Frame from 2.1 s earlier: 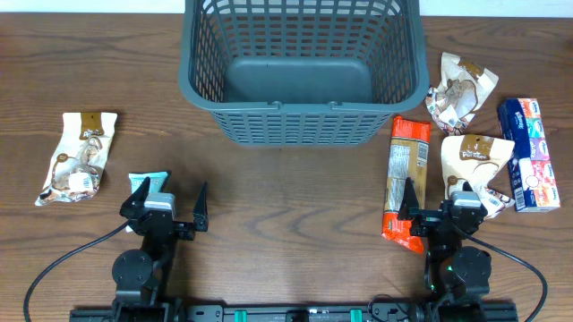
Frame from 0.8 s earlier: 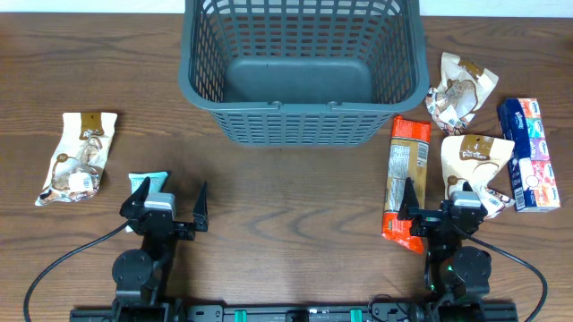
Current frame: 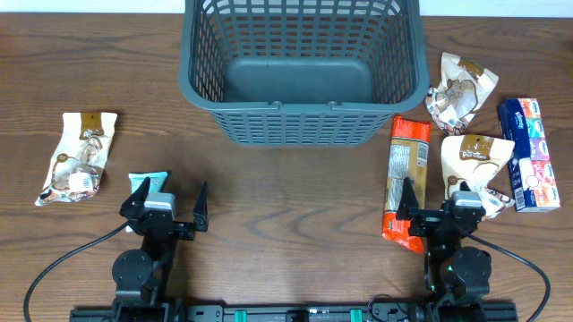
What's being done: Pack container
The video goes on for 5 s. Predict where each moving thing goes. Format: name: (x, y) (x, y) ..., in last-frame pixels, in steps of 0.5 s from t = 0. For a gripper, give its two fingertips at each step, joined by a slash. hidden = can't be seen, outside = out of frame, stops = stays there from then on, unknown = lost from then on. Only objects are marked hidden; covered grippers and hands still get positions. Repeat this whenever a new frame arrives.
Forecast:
orange spaghetti packet: (406, 183) (406, 183) (406, 183) (406, 183) (406, 183) (407, 183) (409, 180) (411, 178) (413, 176) (427, 163) (463, 119)
robot's right gripper: (407, 181)/(454, 183) (413, 193)/(465, 195) (412, 186)/(464, 196) (404, 155)/(453, 162) (391, 184)/(434, 189) (395, 170)/(436, 177) (388, 173)/(428, 179) (403, 172)/(413, 173) (407, 169)/(410, 170) (423, 146)/(427, 147) (454, 118)/(458, 119)

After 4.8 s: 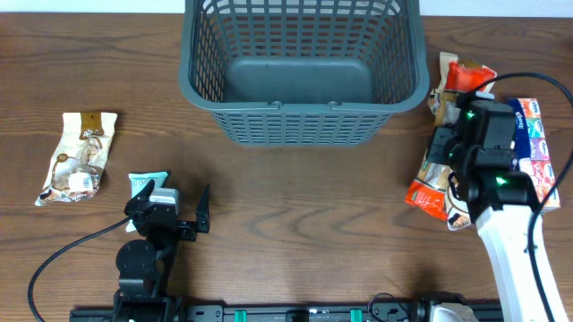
orange spaghetti packet: (449, 140) (489, 77) (404, 43) (327, 53) (310, 78) (305, 104) stops
robot's right gripper: (444, 130)/(448, 131) (491, 59)/(496, 59) (388, 15)/(392, 11) (300, 64)/(301, 60) (301, 84)/(302, 81) (299, 95)/(311, 47) (323, 33)/outside (518, 78)/outside (469, 147)/(519, 142) (466, 162)/(511, 160) (459, 172)/(501, 173)

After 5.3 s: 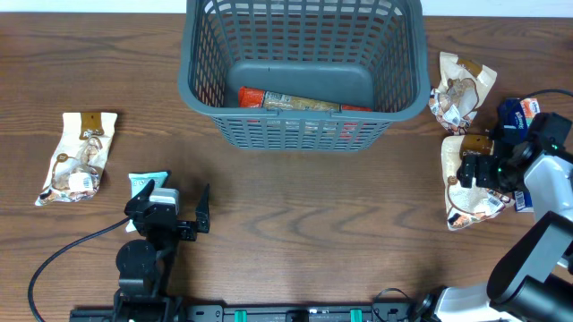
cream and brown snack pouch: (475, 181) (475, 181) (477, 179) (466, 130) (453, 69) (393, 35) (323, 51) (305, 75) (295, 89) stops
robot's right gripper: (460, 174)/(503, 178) (455, 180)/(495, 184) (461, 180)/(481, 184) (468, 177)/(468, 177) (513, 61)/(513, 61) (376, 34)/(376, 34) (313, 66)/(313, 66) (305, 83)/(314, 50) (436, 20)/outside (564, 98)/outside (536, 127)/outside

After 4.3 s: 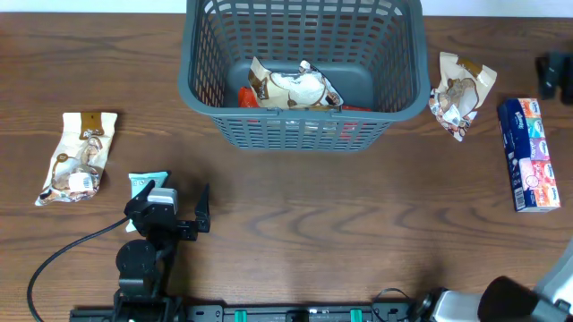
Kleenex tissue multipack: (529, 155) (529, 155) (529, 155) (529, 155) (529, 155) (521, 151) (512, 147) (505, 58) (391, 31) (335, 53) (323, 78)
robot's right gripper: (545, 67)/outside (554, 117)/outside (523, 136)/(565, 138) (523, 140)/(565, 141) (498, 153)/(535, 155) (505, 153)/(521, 155) (497, 147)/(511, 150) (498, 37)/(519, 28) (372, 18)/outside (324, 68)/(330, 47) (314, 97)/(320, 69)

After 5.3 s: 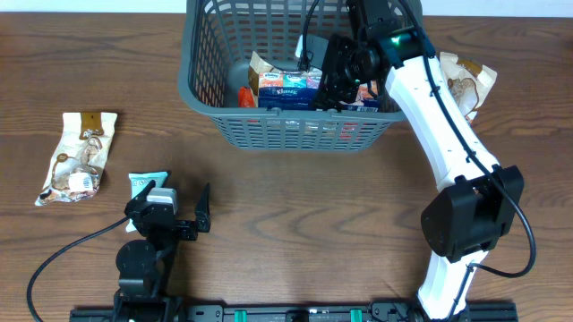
crumpled cream and brown snack pouch: (461, 93) (461, 93) (461, 93) (461, 93) (461, 93) (461, 93) (461, 93) (461, 93) (460, 96) (459, 97) (467, 77)
robot's right gripper: (311, 103)/(323, 62) (303, 19)/outside outside outside/(520, 26) (461, 51)/(495, 78) (442, 78)/(473, 103) (439, 79)/(469, 103) (440, 78)/(471, 102) (438, 92)/(468, 115) (454, 101)/(456, 102) (452, 101)/(453, 101)

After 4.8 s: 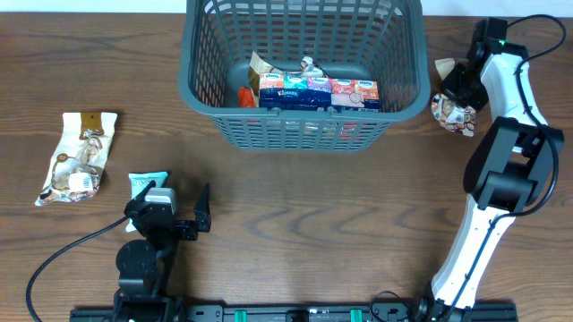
crumpled cream and brown snack pouch: (457, 96) (480, 50) (427, 27) (318, 42) (305, 59) (310, 68) (323, 69) stops
robot's left gripper: (156, 182)/(202, 186) (156, 182)/(202, 186) (156, 182)/(202, 186) (156, 182)/(202, 186) (156, 182)/(202, 186) (156, 182)/(202, 186) (156, 182)/(202, 186) (139, 205)/(187, 200) (78, 182)/(141, 174) (92, 152)/(146, 146) (85, 173)/(132, 160)
robot's right gripper: (454, 102)/(454, 102) (487, 49)/(487, 49) (420, 24)/(420, 24) (352, 37)/(352, 37) (330, 55)/(330, 55) (319, 91)/(338, 56) (317, 47)/(343, 0) (532, 12)/outside (475, 81)/(516, 96) (441, 103)/(479, 114) (430, 100)/(468, 108)

